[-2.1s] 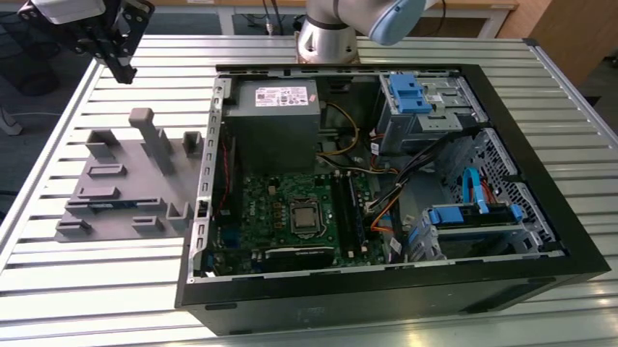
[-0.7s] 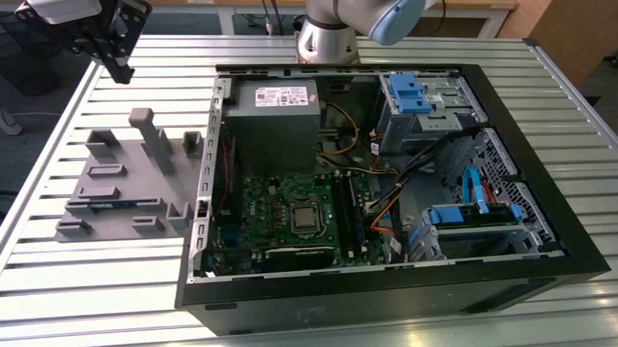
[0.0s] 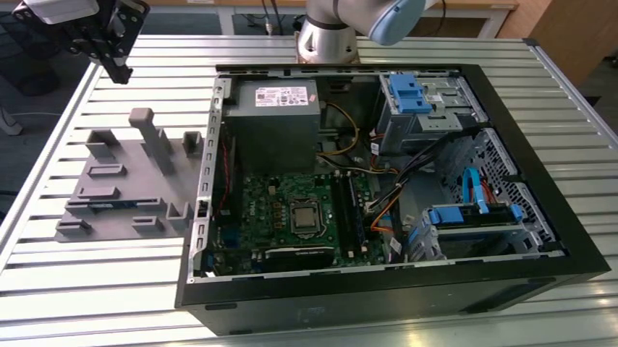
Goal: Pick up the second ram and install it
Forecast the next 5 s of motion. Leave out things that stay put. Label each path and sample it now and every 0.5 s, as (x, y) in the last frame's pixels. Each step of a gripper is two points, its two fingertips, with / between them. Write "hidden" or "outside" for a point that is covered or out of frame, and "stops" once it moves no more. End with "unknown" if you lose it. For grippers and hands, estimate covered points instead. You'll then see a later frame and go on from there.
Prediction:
gripper: (126, 83)/(126, 83) (125, 83)/(124, 83) (124, 83)/(123, 83) (122, 83)/(122, 83) (121, 83)/(120, 83) (120, 83)/(119, 83) (118, 83)/(118, 83) (117, 83)/(116, 83) stops

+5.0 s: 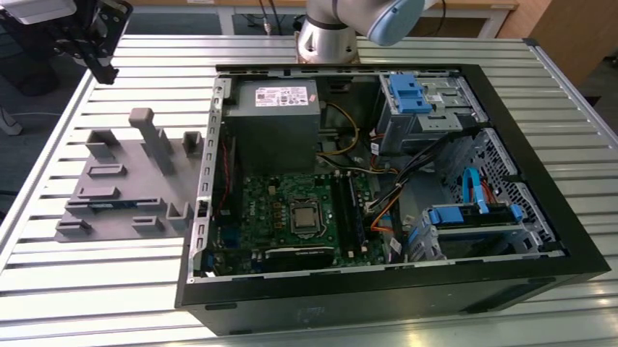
gripper: (112, 83)/(112, 83) (111, 83)/(110, 83) (109, 83)/(109, 83) (108, 83)/(107, 83) (106, 83)/(106, 83) (105, 83)/(104, 83) (103, 84)/(103, 83) (101, 84)/(101, 84) (97, 84)/(97, 84) (93, 84)/(93, 84) (91, 85)/(90, 85)

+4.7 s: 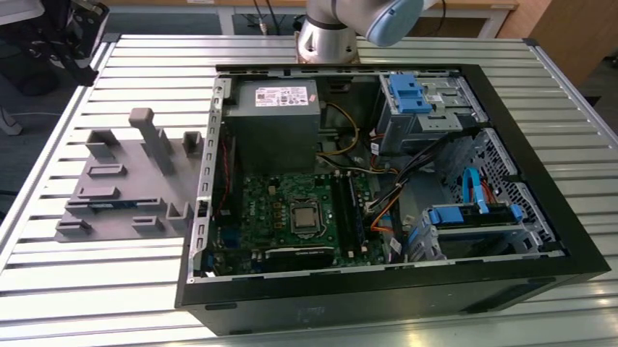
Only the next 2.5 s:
gripper: (92, 84)/(92, 84) (88, 85)/(88, 85) (84, 86)/(83, 86) (77, 91)/(76, 91) (67, 94)/(66, 94) (52, 95)/(52, 95)

